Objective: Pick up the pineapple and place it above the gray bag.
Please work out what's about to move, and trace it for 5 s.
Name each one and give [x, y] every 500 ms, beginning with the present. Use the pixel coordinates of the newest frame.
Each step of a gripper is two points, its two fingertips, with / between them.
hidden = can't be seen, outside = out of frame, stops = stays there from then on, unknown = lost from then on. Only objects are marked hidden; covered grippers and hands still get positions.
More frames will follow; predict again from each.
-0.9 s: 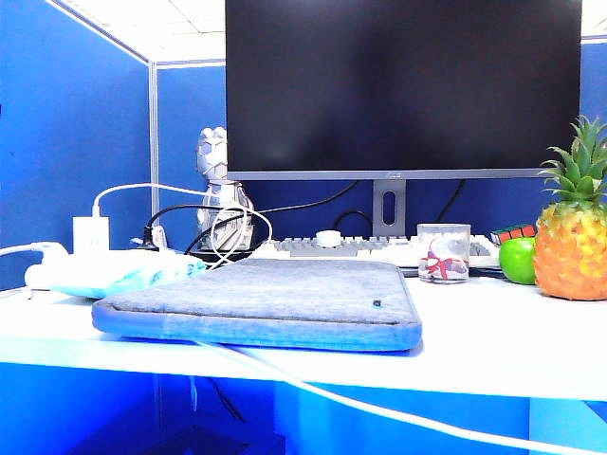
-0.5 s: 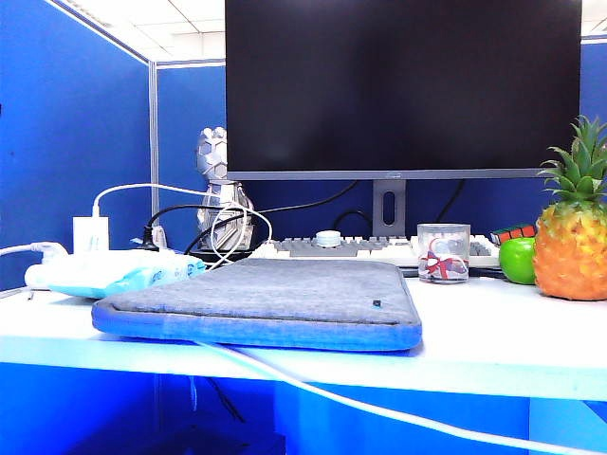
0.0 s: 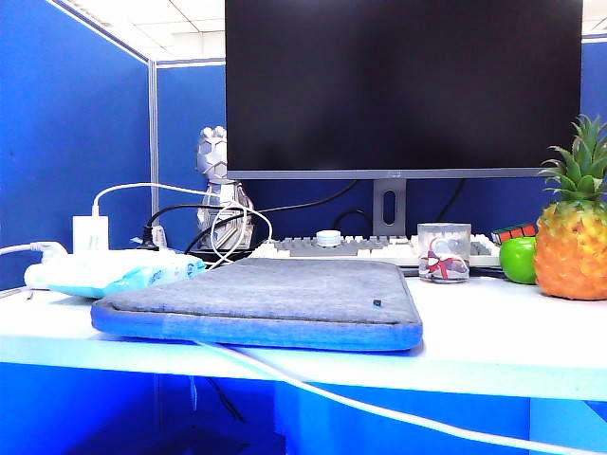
orange pineapple with green leaves: [576, 224] [576, 224] [576, 224] [576, 224] [576, 224] [571, 224] [508, 156] [358, 104] [323, 165] [307, 208] [309, 208]
left gripper: outside [96, 29]/[91, 27] [151, 15]/[146, 14] [178, 17]/[173, 18] [180, 32]/[175, 33] [180, 32]/[175, 33] [187, 16]/[182, 18] outside outside [142, 10]/[138, 11] [144, 10]/[139, 11]
right gripper: outside [551, 12]/[557, 12] [578, 51]/[591, 58] [571, 99]/[605, 111] [548, 148]/[605, 157] [551, 163]/[570, 167] [515, 98]/[528, 103] [356, 49]/[369, 55] [306, 110]/[319, 114] [278, 153]/[297, 157] [266, 153]/[320, 166]

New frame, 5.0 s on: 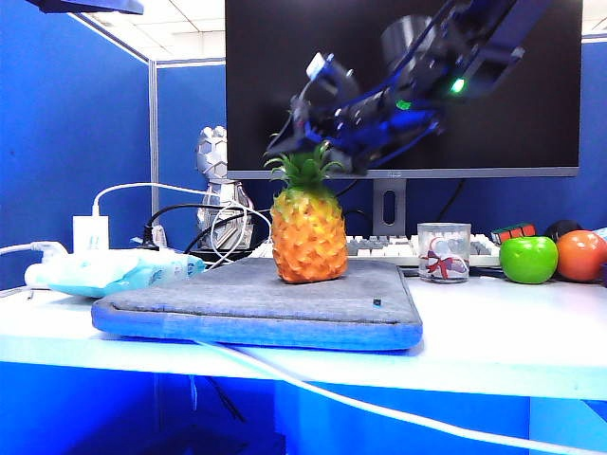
right gripper: [266, 153]/[322, 167] [307, 65]/[346, 92] outside outside outside outside outside outside outside outside outside

